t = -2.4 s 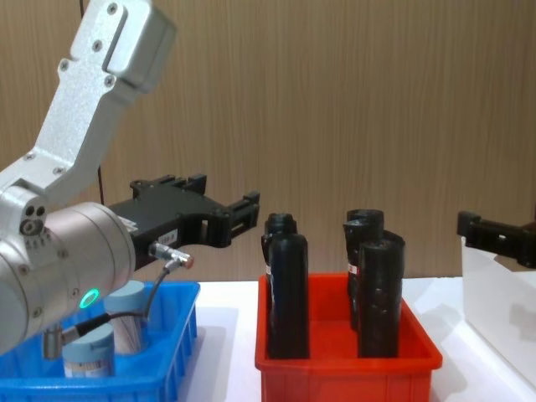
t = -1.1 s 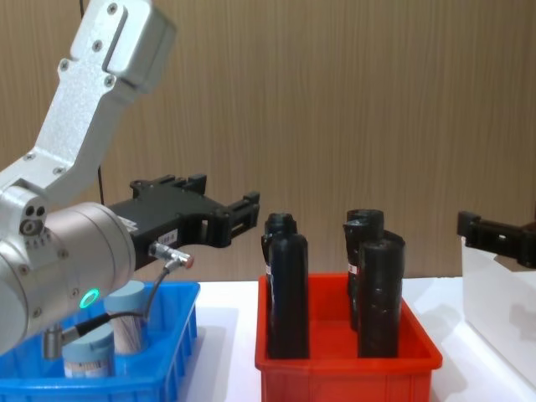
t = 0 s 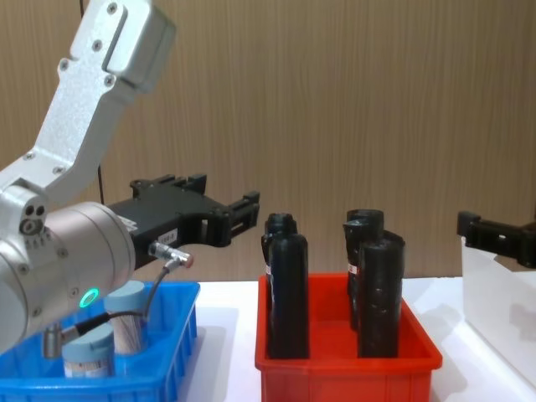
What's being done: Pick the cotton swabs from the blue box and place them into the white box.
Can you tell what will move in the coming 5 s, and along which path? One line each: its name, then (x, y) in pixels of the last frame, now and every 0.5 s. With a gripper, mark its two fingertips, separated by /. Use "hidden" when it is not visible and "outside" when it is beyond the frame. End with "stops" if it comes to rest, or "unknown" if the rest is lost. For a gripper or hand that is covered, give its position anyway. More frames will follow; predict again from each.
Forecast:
cotton swab jar with blue lid: (89, 360) (89, 360) (89, 360) (89, 360) (89, 360) (89, 360) (89, 360) (89, 360) (91, 360) (94, 352) (105, 331)
left gripper: (201, 184)/(253, 203) (183, 189)/(234, 206) (142, 210)/(193, 219) (101, 230)/(170, 236) (70, 251)/(147, 254) (64, 273)/(138, 276) (64, 297)/(133, 299) (64, 321)/(128, 322) (74, 329)/(128, 331) (80, 324)/(127, 327) (88, 300)/(133, 305)

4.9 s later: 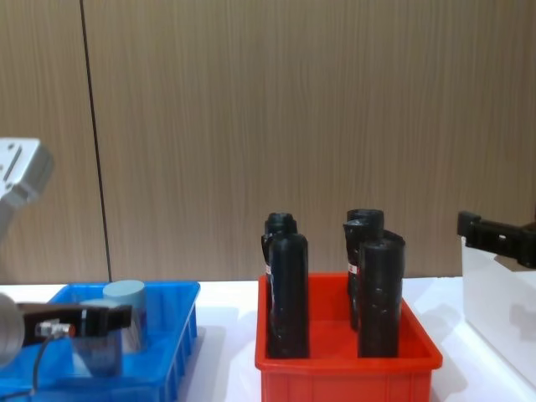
cotton swab jar with blue lid: (98, 342) (142, 279) (190, 233) (221, 218) (241, 213) (261, 207) (270, 205) stops
left gripper: (82, 312)/(126, 317) (127, 246)/(171, 252) (182, 199)/(220, 205) (218, 182)/(251, 186) (242, 174)/(269, 177) (266, 167)/(287, 168) (277, 164)/(296, 164) stops
right gripper: (461, 224)/(534, 211) (461, 224)/(534, 211) (461, 224)/(534, 211) (461, 224)/(534, 211) (461, 224)/(534, 211) (461, 224)/(534, 211) (461, 224)/(534, 211) (461, 223)/(534, 211) (454, 223)/(527, 211) (439, 223)/(507, 211) (402, 223)/(464, 209)

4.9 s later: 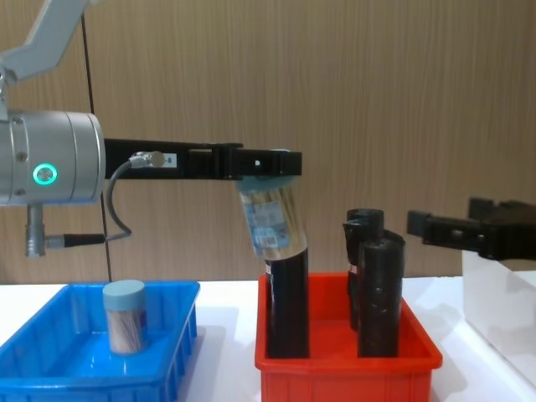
right gripper: (411, 223)/(473, 209) (367, 227)/(427, 211) (338, 237)/(389, 219) (316, 239)/(365, 222) (298, 238)/(349, 222) (278, 244)/(330, 227) (263, 246)/(315, 227) (252, 239)/(308, 220) (245, 236)/(292, 221) (241, 234)/(274, 224) (246, 233)/(279, 223)

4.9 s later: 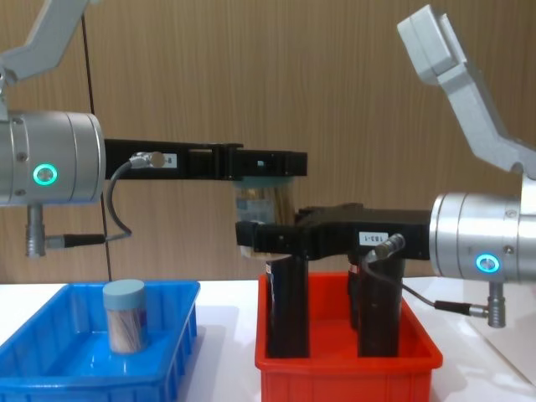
cotton swab jar with blue lid: (265, 205) (297, 204) (329, 203) (373, 199) (463, 186) (534, 176) hidden hidden hidden hidden hidden
left gripper: (271, 163)/(303, 164) (270, 163)/(304, 164) (269, 163)/(305, 164) (268, 163)/(306, 164) (268, 163)/(306, 164) (268, 163)/(306, 164) (268, 163)/(306, 164) (268, 163)/(306, 164) (268, 163)/(306, 164) (267, 164)/(305, 165) (253, 170)/(300, 176)
right gripper: (240, 234)/(272, 224) (272, 231)/(305, 221) (305, 228)/(339, 219) (350, 222)/(382, 214) (441, 208)/(468, 200) (513, 196)/(534, 189) outside outside outside outside outside

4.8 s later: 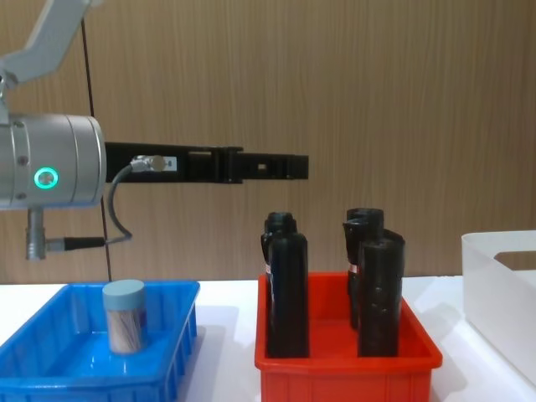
left gripper: (265, 165)/(305, 167) (236, 178)/(293, 191) (213, 186)/(281, 207) (197, 184)/(271, 210) (189, 182)/(266, 209) stops
right gripper: outside outside (503, 234)/(534, 226) (473, 228)/(534, 217) (461, 224)/(534, 211) (461, 224)/(534, 211) (456, 223)/(532, 209) (427, 234)/(492, 217) (396, 242)/(453, 227) (381, 243)/(429, 233) (367, 244)/(412, 237)

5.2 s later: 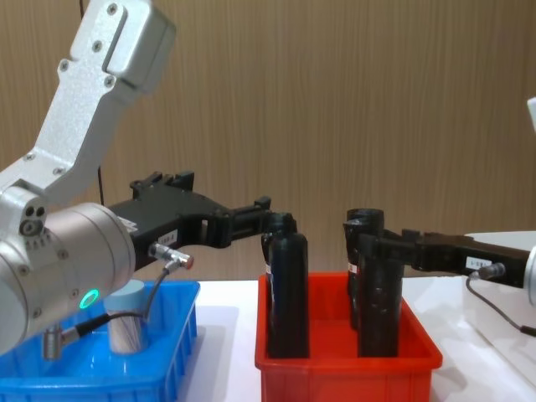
black garbage bag roll: (379, 306) (379, 306) (379, 306) (379, 268) (379, 230) (425, 168) (492, 139) (533, 155) hidden hidden hidden
right gripper: (361, 245)/(405, 239) (347, 256)/(389, 248) (344, 273)/(385, 265) (348, 232)/(385, 226) (351, 192)/(384, 187) (394, 130)/(428, 126) (461, 100)/(496, 98) (515, 115)/(534, 112) outside outside outside

